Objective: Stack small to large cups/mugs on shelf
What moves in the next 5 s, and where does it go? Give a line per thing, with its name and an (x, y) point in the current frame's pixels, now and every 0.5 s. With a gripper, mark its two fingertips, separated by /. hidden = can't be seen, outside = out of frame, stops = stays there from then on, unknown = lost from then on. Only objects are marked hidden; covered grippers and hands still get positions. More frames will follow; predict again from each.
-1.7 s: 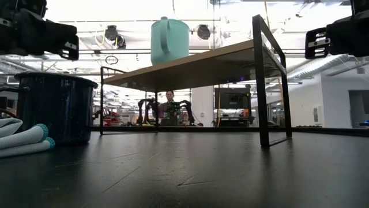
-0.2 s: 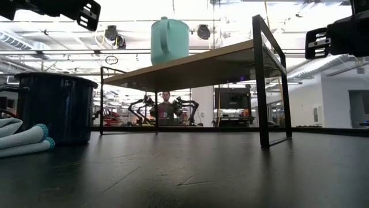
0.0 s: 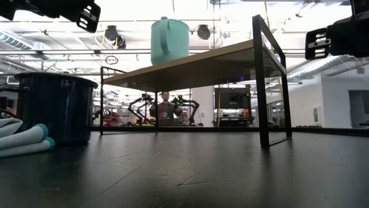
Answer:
left gripper: (93, 3)/(97, 21) (95, 20)/(91, 29) (91, 34)/(88, 32) (80, 50)/(90, 36) (74, 65)/(91, 45) (75, 67)/(91, 47) (76, 67)/(90, 48) (77, 68)/(89, 48) (77, 69)/(88, 49) (76, 72)/(85, 51) (69, 81)/(80, 58)

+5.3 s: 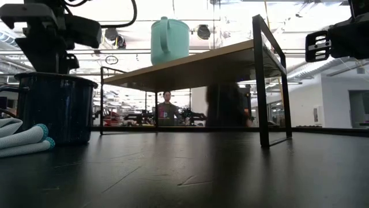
dark blue enamel mug: (54, 109) (54, 109) (54, 109) (54, 109) (54, 109) (54, 109) (54, 109) (52, 109) (47, 109) (46, 108) (53, 107)
left gripper: (61, 90)/(77, 67) (61, 91)/(77, 68) (61, 91)/(78, 68) (61, 91)/(78, 68) (63, 92)/(80, 69) (64, 92)/(80, 69) (64, 92)/(81, 69) (65, 92)/(80, 72) (67, 92)/(77, 80) (70, 92)/(74, 87) (74, 87)/(77, 84)

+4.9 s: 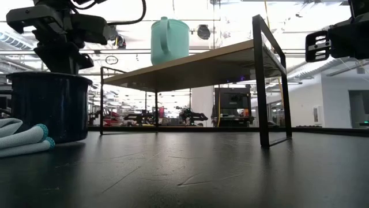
dark blue enamel mug: (48, 107) (69, 105) (73, 105) (54, 107) (56, 108) (58, 109) (56, 109) (53, 109) (50, 109) (48, 109) (52, 97)
left gripper: (73, 89)/(76, 86) (76, 79)/(79, 76) (78, 80)/(81, 77) (70, 91)/(74, 88) (73, 92)/(76, 89) (73, 92)/(79, 85) (71, 96)/(78, 88) (68, 100)/(76, 93) (66, 105)/(74, 97) (67, 104)/(71, 101) (66, 91)/(70, 88)

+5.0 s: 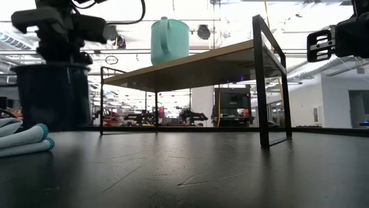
dark blue enamel mug: (52, 97) (57, 73) (75, 48) (99, 28) (117, 26) (123, 29) (122, 30) (124, 34) (128, 47) (134, 53) (136, 53)
left gripper: (66, 91)/(70, 88) (67, 66)/(71, 64) (82, 40)/(86, 39) (103, 20)/(106, 18) (121, 18)/(125, 17) (127, 23)/(131, 22) (127, 25)/(131, 23) (129, 29)/(133, 28) (132, 43)/(136, 41) (137, 49)/(140, 48) (138, 50)/(142, 48)

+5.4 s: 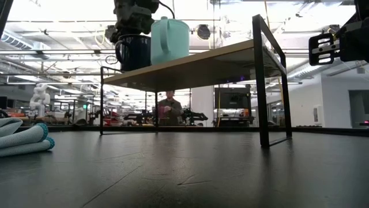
left gripper: (138, 50)/(141, 49) (137, 52)/(140, 51) (137, 53)/(140, 52) (137, 53)/(141, 52) (137, 53)/(141, 52) (137, 54)/(141, 52) (136, 54)/(142, 52) (134, 55)/(142, 52) (133, 54)/(143, 50) (137, 42)/(144, 37) (135, 35)/(140, 30)

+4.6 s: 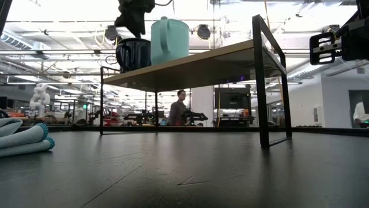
left gripper: (138, 39)/(144, 34) (134, 34)/(140, 29) (131, 29)/(135, 26) (127, 24)/(130, 22) (111, 28)/(113, 27) (103, 34)/(105, 32) (103, 36)/(105, 34) (99, 40)/(101, 37) (97, 44)/(98, 41) (91, 52)/(93, 49) (86, 60)/(88, 57)
right gripper: (310, 50)/(342, 44) (310, 50)/(342, 44) (310, 51)/(342, 44) (310, 51)/(342, 45) (310, 51)/(342, 45) (310, 51)/(342, 45) (310, 51)/(342, 45) (310, 50)/(341, 44) (307, 47)/(337, 41) (304, 48)/(329, 41) (302, 48)/(325, 41)

